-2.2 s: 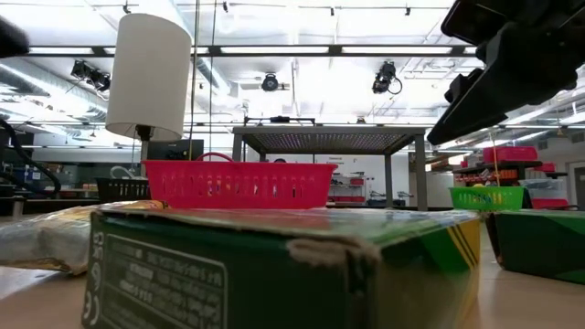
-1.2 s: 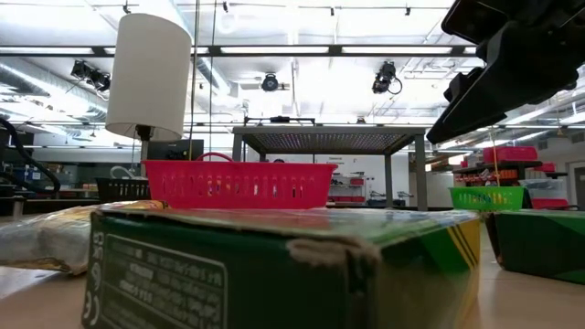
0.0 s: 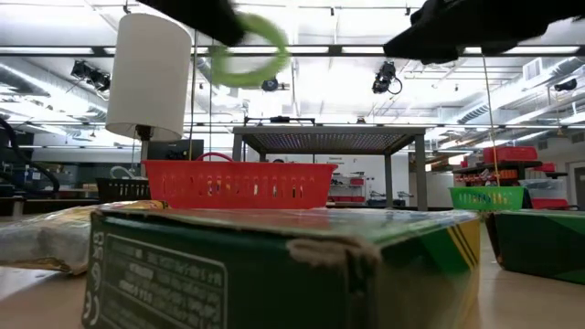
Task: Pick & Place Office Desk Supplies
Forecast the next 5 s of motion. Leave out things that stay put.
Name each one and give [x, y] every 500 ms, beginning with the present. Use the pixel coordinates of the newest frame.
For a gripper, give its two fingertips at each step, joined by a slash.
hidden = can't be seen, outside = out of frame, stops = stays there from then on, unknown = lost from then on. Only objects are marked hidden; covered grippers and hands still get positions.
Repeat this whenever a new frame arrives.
green coiled bracelet: [249, 51] [333, 57] [372, 67] [372, 72] [387, 91] [448, 164] [471, 173] [486, 160] [508, 170] [497, 186] [497, 186]
robot's left gripper: [251, 47]/[250, 47] [362, 46]/[361, 46] [375, 53]/[374, 52] [372, 63]/[372, 63] [338, 86]/[330, 78] [197, 134]/[178, 132] [190, 99]/[180, 104] [154, 53]/[144, 60] [123, 28]/[110, 33] [121, 28]/[109, 32] [111, 29]/[99, 31]
robot's right gripper: [414, 37]/[386, 50] [409, 80]/[382, 82] [398, 80]/[376, 83] [379, 83]/[375, 84] [384, 81]/[383, 81] [454, 176]/[453, 176] [478, 177]/[479, 177] [495, 152]/[496, 152] [516, 163]/[517, 162] [495, 177]/[509, 164] [479, 172]/[492, 160]

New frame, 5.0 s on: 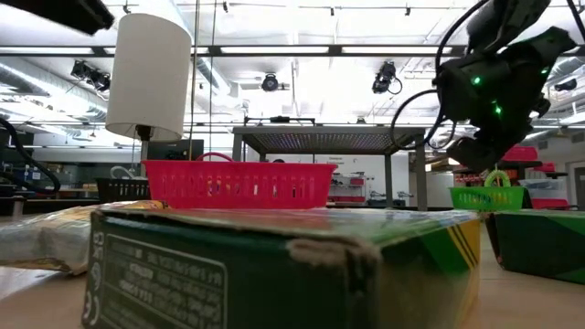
robot's left gripper: [111, 29]/[99, 31] [73, 31]/[51, 29] outside outside outside outside [208, 32]/[205, 20] [209, 96]/[214, 94] [214, 165]/[219, 165] [203, 184]/[207, 182] [207, 188]/[215, 184]
robot's right gripper: [479, 172]/[492, 160] [444, 187]/[448, 181] [461, 125]/[439, 142] [467, 112]/[439, 130] [486, 97]/[450, 116] [531, 80]/[479, 104] [524, 89]/[476, 111] [494, 111]/[458, 126] [494, 122]/[459, 134] stops

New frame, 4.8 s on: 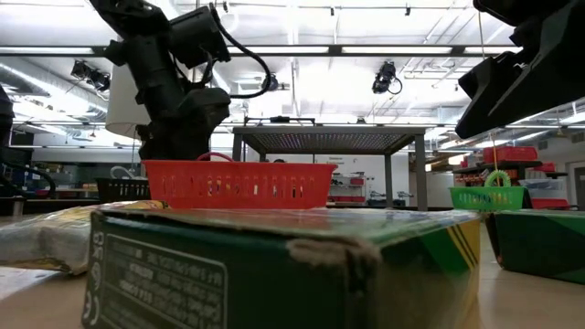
Crayola crayon box: hidden hidden hidden hidden hidden hidden hidden [249, 180] [220, 162] [182, 153] [144, 144]
robot's left gripper: [203, 188]/[209, 184] [207, 190]/[215, 186] [205, 189]/[226, 171] [193, 211]/[222, 196] [214, 208]/[239, 193] [223, 225]/[235, 219] [228, 206]/[229, 206] [240, 155]/[240, 155] [205, 129]/[205, 129] [156, 101]/[156, 101] [132, 112]/[132, 112]
robot's right gripper: [496, 123]/[461, 135] [497, 123]/[461, 134] [505, 123]/[465, 134] [520, 121]/[474, 132] [526, 120]/[477, 131] [525, 117]/[476, 129] [524, 118]/[476, 130] [521, 118]/[474, 129] [519, 115]/[473, 128] [518, 112]/[472, 126] [517, 107]/[470, 121]

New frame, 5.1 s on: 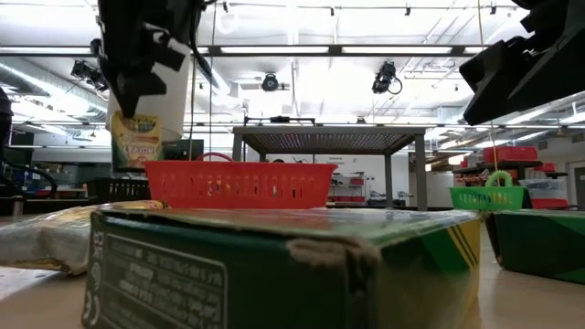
Crayola crayon box: [136, 143] [128, 161] [122, 175] [122, 177] stops
robot's left gripper: [128, 117]/[128, 117] [115, 139]/[115, 139] [114, 152]/[114, 152] [115, 158]/[115, 159] [116, 152]/[119, 159] [128, 135]/[135, 150] [157, 111]/[166, 123] [216, 61]/[225, 57] [226, 15]/outside [223, 20]/[226, 6] [222, 30]/[223, 20]
robot's right gripper: [517, 106]/[470, 121] [517, 106]/[470, 120] [516, 103]/[469, 119] [515, 101]/[469, 117] [515, 100]/[469, 116] [513, 100]/[467, 116] [503, 101]/[462, 117] outside/[531, 146] outside/[554, 132] outside outside

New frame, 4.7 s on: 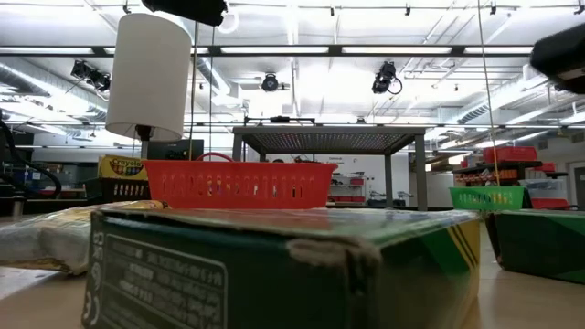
Crayola crayon box: [558, 245] [547, 244] [530, 243] [484, 207] [480, 69] [396, 35] [367, 45] [356, 52] [350, 49] [339, 53] [310, 63]
robot's left gripper: [222, 23]/[224, 11] [222, 34]/[223, 26] [223, 33]/[224, 25] [223, 33]/[225, 24] [223, 34]/[224, 24] [225, 4]/outside [275, 56]/[271, 45] [312, 82]/[322, 79] [319, 74]/[326, 71] [319, 72]/[324, 69] [292, 83]/[298, 82]
robot's right gripper: outside outside outside [573, 185]/[572, 184] [522, 7]/[522, 7] outside outside outside [363, 0]/[363, 0] outside/[335, 0] outside

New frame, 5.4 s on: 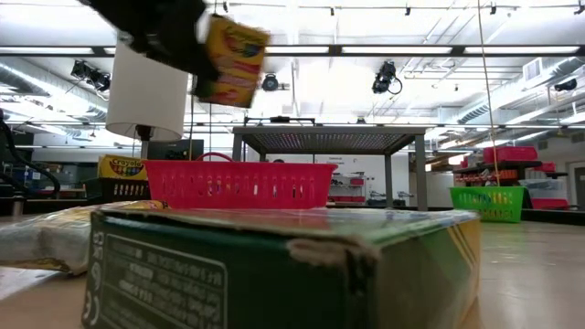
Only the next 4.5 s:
Crayola crayon box: [231, 62] [161, 66] [129, 122] [124, 146] [121, 161] [126, 179] stops
robot's left gripper: [211, 76]/[217, 77] [145, 82]/[152, 82] [117, 135]/[124, 134] [111, 161]/[118, 160] [107, 173]/[114, 171] [99, 175]/[124, 170] [118, 140]/[141, 140] [151, 94]/[171, 93] [146, 64]/[144, 25] [135, 40]/outside
robot's right gripper: outside outside outside outside outside outside outside outside outside [345, 68]/[334, 131]

